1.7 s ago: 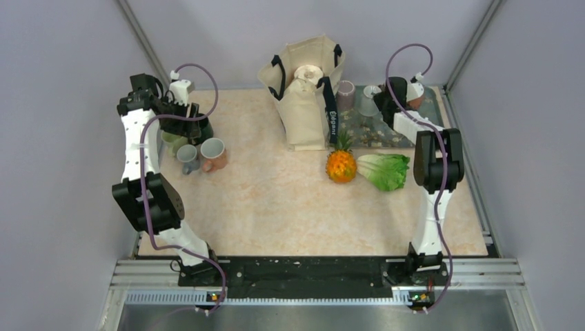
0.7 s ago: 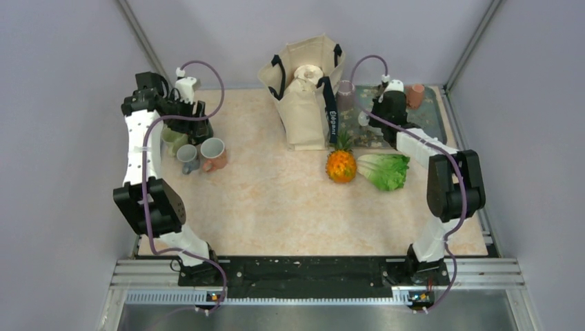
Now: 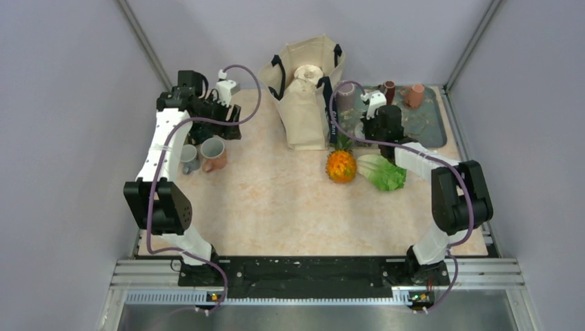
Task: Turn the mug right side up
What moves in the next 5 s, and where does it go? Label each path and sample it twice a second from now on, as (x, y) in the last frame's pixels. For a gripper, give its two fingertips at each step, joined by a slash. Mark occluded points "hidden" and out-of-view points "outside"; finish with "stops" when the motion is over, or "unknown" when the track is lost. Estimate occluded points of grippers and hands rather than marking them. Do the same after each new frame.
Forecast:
light blue mug: (365, 133) hidden hidden (370, 128) (370, 126) hidden hidden (276, 168) (275, 166) (258, 148) (239, 131)
robot's left gripper: (228, 130)/(241, 137) (228, 131)/(241, 137) (228, 130)/(241, 137) (227, 131)/(240, 137) (226, 132)/(240, 139) (227, 131)/(240, 138) (234, 108)/(251, 121) (261, 142)/(274, 160) (273, 159)/(273, 160) (251, 151)/(252, 152) (226, 116)/(227, 116)
robot's right gripper: (364, 128)/(365, 127) (358, 126)/(361, 125) (351, 127)/(369, 122) (369, 112)/(386, 116) (371, 114)/(371, 114) (357, 113)/(357, 113) (287, 161)/(287, 160) (272, 179)/(272, 178) (270, 178)/(270, 177) (268, 180)/(270, 157) (271, 175)/(277, 151)

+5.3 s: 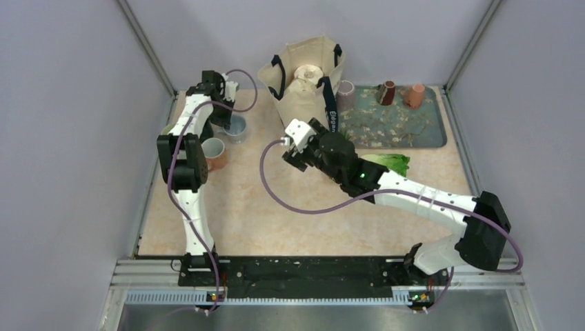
mauve mug with dark handle: (346, 95) (346, 95) (346, 95) (351, 99) (365, 111) (376, 118) (380, 123) (384, 128) (388, 131) (392, 130) (397, 126)
robot's left gripper: (227, 128)/(228, 128) (218, 124)/(229, 126) (212, 107)/(227, 110) (214, 122)/(229, 126) stops
robot's right gripper: (291, 149)/(306, 128) (355, 105)/(377, 105) (358, 87)/(371, 96) (348, 90)/(359, 97) (371, 105)/(383, 113) (375, 99)/(391, 104) (353, 107)/(368, 101) (358, 128)/(370, 119) (371, 128)/(376, 123) (375, 125)/(376, 124) (383, 111)/(384, 110)

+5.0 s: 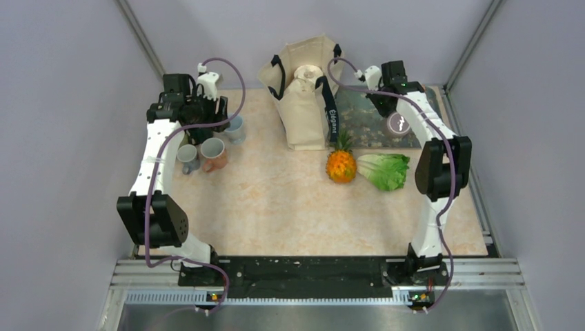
mauve mug with dark handle: (397, 126) (381, 126) (346, 120) (329, 116) (313, 113) (255, 113) hidden hidden (220, 104) stops
robot's left gripper: (214, 120)/(229, 124) (242, 120)/(256, 126) (297, 116)/(305, 124) (316, 114)/(320, 120) (320, 118)/(320, 119) (257, 125)/(258, 126) (222, 96)/(223, 97) (226, 104)/(227, 104) (225, 111)/(226, 112) (221, 106)/(227, 109) (215, 99)/(229, 105)
robot's right gripper: (382, 112)/(384, 111) (379, 101)/(381, 99) (332, 97)/(333, 96) (320, 90)/(321, 89) (313, 90)/(320, 83) (317, 98)/(338, 84) (323, 110)/(345, 97) (330, 115)/(354, 101) (331, 116)/(355, 104) (332, 116)/(357, 103) (347, 108)/(374, 105)

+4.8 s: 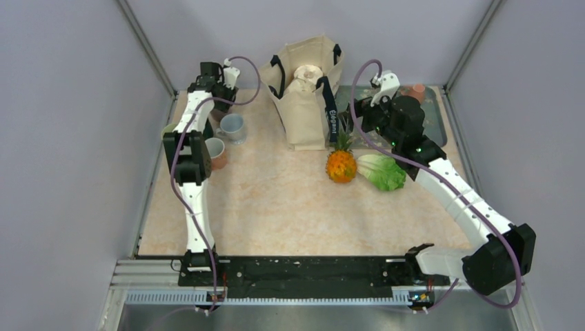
brown striped mug: (387, 93) hidden (387, 93) (387, 93) (388, 98) (390, 104) (390, 105) (390, 106) (387, 104) (384, 100) (354, 73)
robot's left gripper: (217, 104)/(227, 109) (205, 78)/(223, 85) (214, 122)/(230, 129) (214, 124)/(230, 131) (214, 124)/(230, 131) (215, 124)/(231, 131) (215, 124)/(230, 131) (217, 125)/(232, 133) (216, 127)/(232, 135) (225, 121)/(239, 127) (266, 92)/(278, 103)
robot's right gripper: (339, 113)/(365, 104) (364, 96)/(388, 106) (380, 85)/(398, 101) (382, 80)/(395, 93) (386, 96)/(394, 102) (380, 121)/(398, 125) (382, 85)/(408, 82) (379, 106)/(402, 103) (381, 104)/(394, 104) (379, 105)/(393, 107) (349, 67)/(358, 70)

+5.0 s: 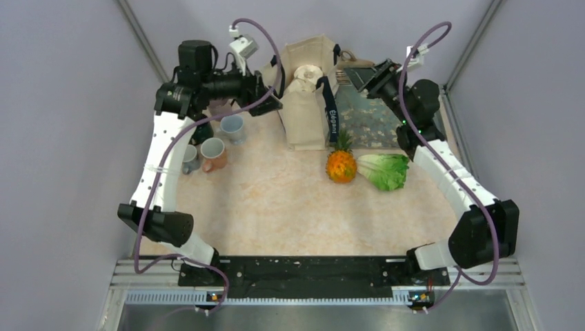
brown striped mug: (352, 70) (316, 84) (296, 83) (288, 82) (248, 96) (177, 159) (169, 181) stops
robot's left gripper: (270, 92)/(282, 104) (292, 88)/(297, 104) (291, 89)/(294, 96) (289, 93)/(289, 93) (255, 100)/(255, 101) (171, 164)/(172, 165) (172, 185)/(172, 185) (174, 188)/(179, 190) (173, 166)/(185, 170) (175, 157)/(190, 162) (174, 150)/(190, 155)
robot's right gripper: (346, 68)/(355, 70) (304, 84)/(308, 86) (286, 81)/(287, 85) (284, 81)/(284, 85) (285, 97)/(296, 103) (305, 101)/(327, 98) (311, 105)/(336, 102) (333, 99)/(358, 100) (384, 88)/(402, 105) (418, 85)/(425, 106) (413, 90)/(419, 108)

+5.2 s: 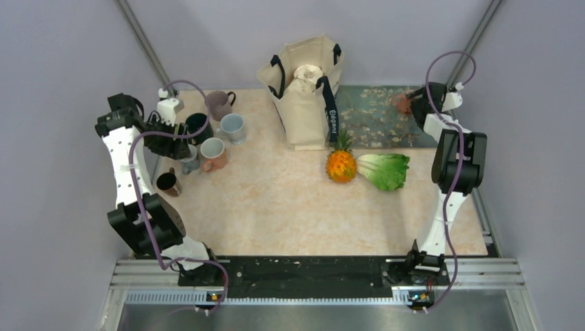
salmon patterned mug: (403, 102) (404, 115) hidden hidden (373, 51) (346, 63) (311, 80) (287, 88) (258, 120) (236, 163) (235, 161)
robot's left gripper: (176, 149)/(191, 155) (178, 150)/(193, 155) (179, 149)/(194, 154) (181, 149)/(196, 153) (215, 116)/(230, 125) (271, 84)/(276, 89) (288, 86)/(291, 89) (294, 90)/(294, 90) (251, 120)/(252, 120) (241, 169)/(242, 170) (244, 163)/(245, 164)
robot's right gripper: (411, 98)/(418, 115) (405, 109)/(422, 121) (391, 120)/(410, 127) (407, 123)/(409, 123) (399, 75)/(401, 75) (335, 82)/(336, 82) (305, 97)/(306, 96) (288, 104)/(288, 104) (294, 124)/(313, 116) (314, 122)/(339, 113) (327, 124)/(355, 118)

